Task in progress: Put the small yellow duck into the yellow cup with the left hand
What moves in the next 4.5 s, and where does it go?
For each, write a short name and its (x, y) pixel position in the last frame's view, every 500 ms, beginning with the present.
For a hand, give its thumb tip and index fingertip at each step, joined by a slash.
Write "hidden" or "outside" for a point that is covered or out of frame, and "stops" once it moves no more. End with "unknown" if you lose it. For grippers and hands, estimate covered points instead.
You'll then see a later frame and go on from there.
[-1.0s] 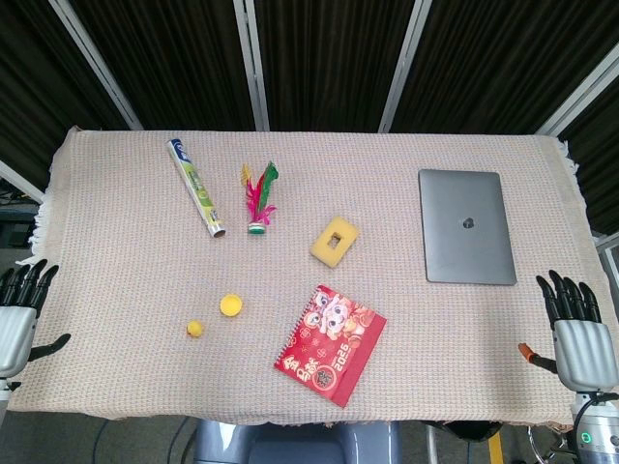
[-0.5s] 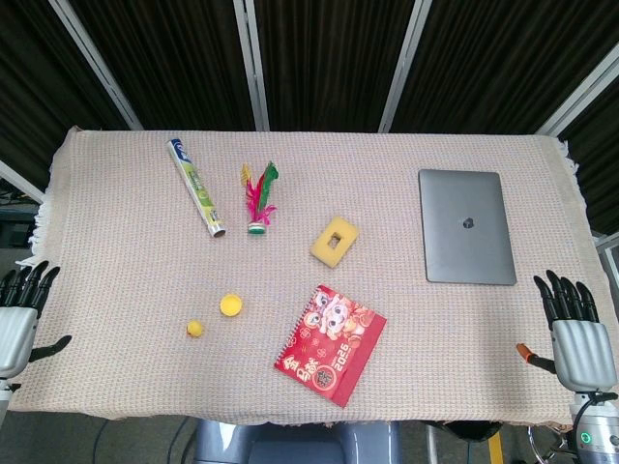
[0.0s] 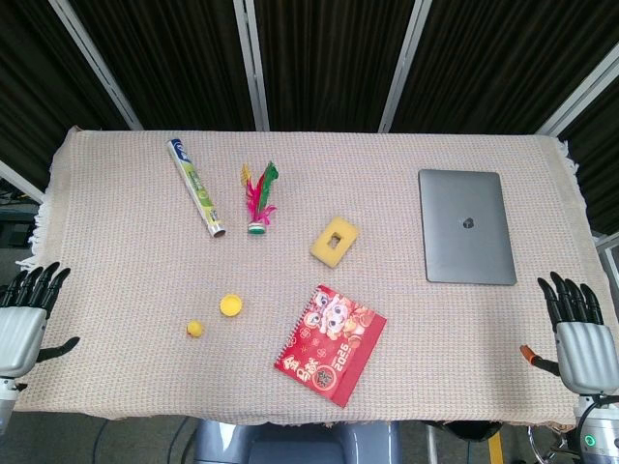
small yellow duck: (194, 329) (194, 329) (194, 329) (194, 329) (198, 324) (208, 312) (223, 298) (231, 304) stops
left hand: (78, 338)/(70, 269) (116, 339)/(118, 288) (164, 337)/(172, 304) (182, 341)/(189, 310) (195, 331)/(198, 315) (205, 319)/(209, 303) (220, 306)/(224, 290) (228, 311)/(233, 292) (220, 312)/(228, 281) (207, 309)/(216, 270)

